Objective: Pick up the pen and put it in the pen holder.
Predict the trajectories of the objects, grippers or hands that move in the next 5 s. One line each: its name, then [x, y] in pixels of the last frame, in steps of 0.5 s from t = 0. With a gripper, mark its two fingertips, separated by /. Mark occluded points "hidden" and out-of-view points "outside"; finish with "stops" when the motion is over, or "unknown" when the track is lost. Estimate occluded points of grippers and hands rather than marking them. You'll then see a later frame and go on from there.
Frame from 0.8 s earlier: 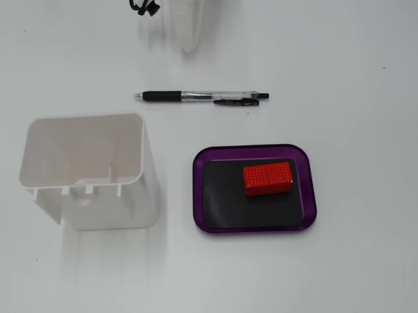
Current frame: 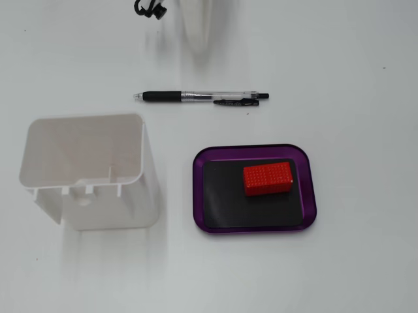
black and clear pen: [201, 97] [201, 97] [201, 97] [201, 97] [201, 97] [201, 97] [201, 96] [197, 84] [187, 49] [160, 40] [134, 119]
white robot gripper: [198, 52]/[202, 48] [211, 64]/[212, 56] [220, 88]/[218, 70] [220, 116]/[219, 86] [218, 120]/[217, 91] [213, 119]/[212, 93] [209, 108]/[208, 93] [202, 93]/[203, 82] [188, 56]/[193, 46] [151, 45]/[167, 36] [119, 125]/[145, 115]

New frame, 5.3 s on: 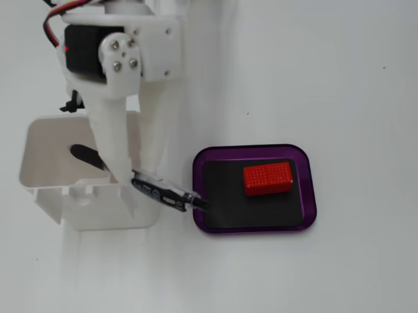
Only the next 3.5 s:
black and clear pen: [136, 177] [124, 176] stops
white robot gripper: [125, 183]/[148, 173] [120, 178]/[147, 172] [96, 102]/[137, 96] outside outside [178, 30]/[191, 27] [185, 43]/[194, 40] [190, 50]/[195, 48]

